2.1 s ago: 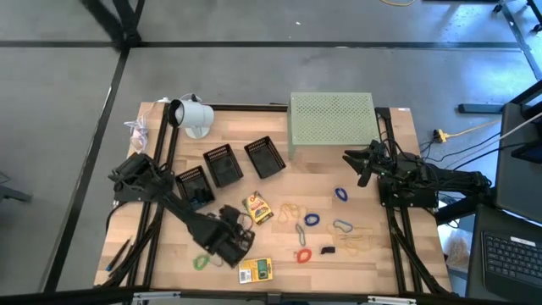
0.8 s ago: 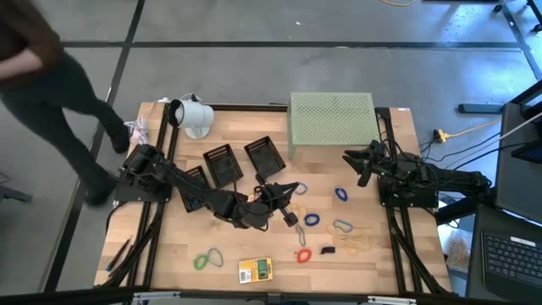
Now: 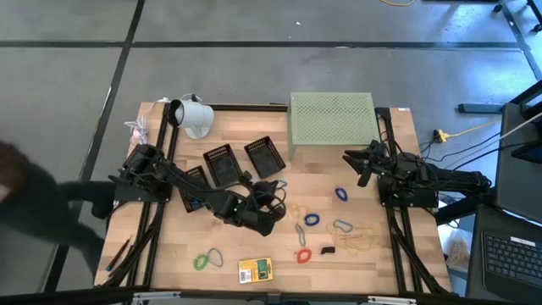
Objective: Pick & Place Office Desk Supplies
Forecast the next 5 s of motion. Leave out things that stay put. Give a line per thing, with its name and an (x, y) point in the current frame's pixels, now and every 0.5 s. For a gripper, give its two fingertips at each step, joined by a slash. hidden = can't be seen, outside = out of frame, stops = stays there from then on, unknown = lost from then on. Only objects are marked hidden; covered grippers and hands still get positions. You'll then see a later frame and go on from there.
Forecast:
blue hair tie: (280, 184) hidden hidden hidden hidden hidden (188, 189) stops
robot's left gripper: (277, 182)/(277, 182) (214, 184)/(214, 184) (200, 188)/(200, 188) (184, 188)/(185, 188) (180, 194)/(187, 195) (215, 214)/(222, 216) (209, 241)/(216, 243) (211, 251)/(218, 253) (206, 252)/(212, 254) (211, 254)/(211, 254) (236, 228)/(236, 228)

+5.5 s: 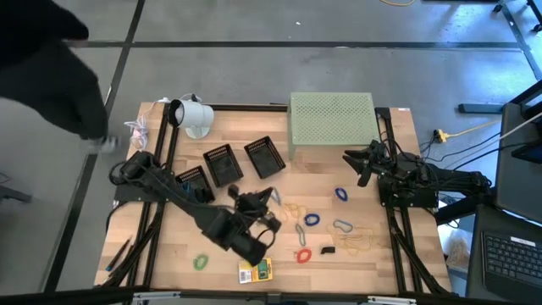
gray-blue hair tie: (275, 196) hidden hidden hidden hidden hidden hidden (206, 191) stops
robot's left gripper: (273, 187)/(273, 187) (292, 174)/(292, 174) (282, 196)/(282, 196) (216, 204)/(217, 204) (201, 194)/(202, 194) (195, 188)/(197, 189) (198, 190)/(205, 192) (228, 233)/(235, 236) (208, 268)/(215, 269) (198, 272)/(206, 273) (199, 261)/(206, 263)

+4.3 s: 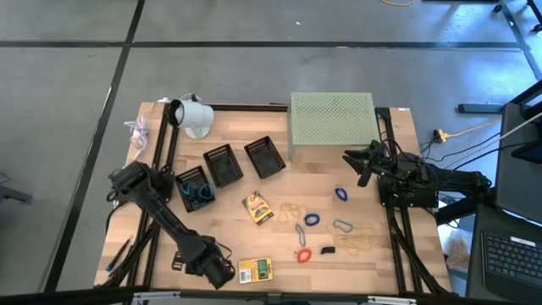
green hair tie: hidden hidden hidden hidden (246, 200) (256, 192) (271, 180) (276, 173) hidden hidden hidden
robot's left gripper: (198, 273)/(206, 274) (194, 262)/(202, 263) (197, 260)/(205, 262) (200, 260)/(202, 261) (227, 226)/(227, 226) (255, 184)/(255, 184) (271, 173)/(271, 173) (276, 169)/(276, 169) (237, 164)/(237, 164) (218, 158)/(218, 158) (219, 160)/(222, 162)

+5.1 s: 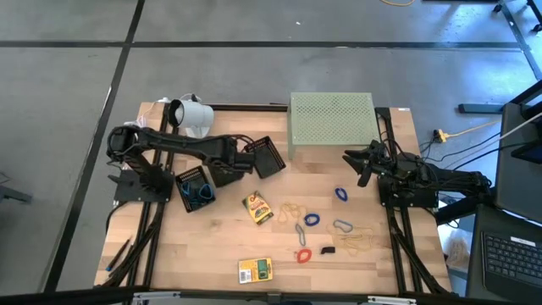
robot's left gripper: (220, 160)/(224, 162) (263, 181)/(268, 186) (267, 212)/(270, 221) (263, 220)/(265, 228) (262, 220)/(265, 227) (261, 222)/(262, 225) (263, 218)/(263, 218) (264, 220)/(264, 221) (263, 214)/(264, 222) stops

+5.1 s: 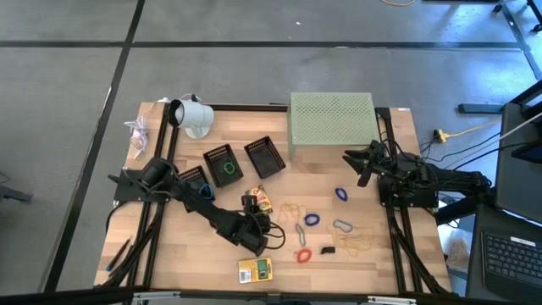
yellow crayon box: (259, 202) (260, 200) (260, 199) (261, 200) (262, 200) (264, 205) (266, 208) (267, 208) (267, 207) (268, 207) (270, 210)
robot's left gripper: (261, 210)/(262, 219) (261, 212)/(261, 216) (261, 211)/(261, 211) (262, 209)/(262, 209) (264, 216)/(264, 216) (268, 224)/(268, 224) (269, 223)/(269, 223) (270, 223)/(270, 223) (270, 221)/(270, 221) (270, 222)/(270, 222) (273, 226)/(273, 226)
robot's right gripper: (342, 157)/(344, 152) (342, 157)/(344, 152) (342, 157)/(344, 152) (342, 157)/(344, 152) (343, 156)/(345, 151) (343, 156)/(345, 151) (335, 164)/(336, 159) (323, 166)/(324, 161) (306, 174)/(306, 168) (290, 187)/(291, 181) (274, 190)/(275, 184)

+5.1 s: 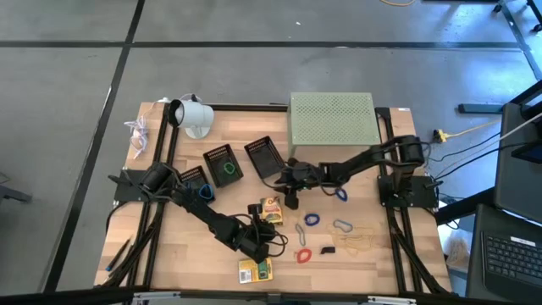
yellow crayon box: (271, 211) (271, 212) (270, 212) (269, 212) (268, 212) (269, 210) (272, 200) (271, 184) (267, 166) (266, 153) hidden
robot's left gripper: (273, 226)/(273, 226) (273, 225)/(273, 225) (272, 226)/(272, 231) (271, 223)/(271, 229) (271, 222)/(271, 224) (271, 222)/(271, 222) (274, 204)/(274, 204) (270, 186)/(270, 186) (272, 160)/(272, 160) (267, 146)/(267, 146) (264, 143)/(265, 145)
robot's right gripper: (274, 189)/(275, 183) (275, 197)/(275, 191) (275, 197)/(275, 191) (275, 199)/(275, 193) (275, 200)/(275, 194) (275, 198)/(275, 191) (283, 190)/(284, 183) (298, 175)/(299, 168) (304, 166)/(306, 160) stops

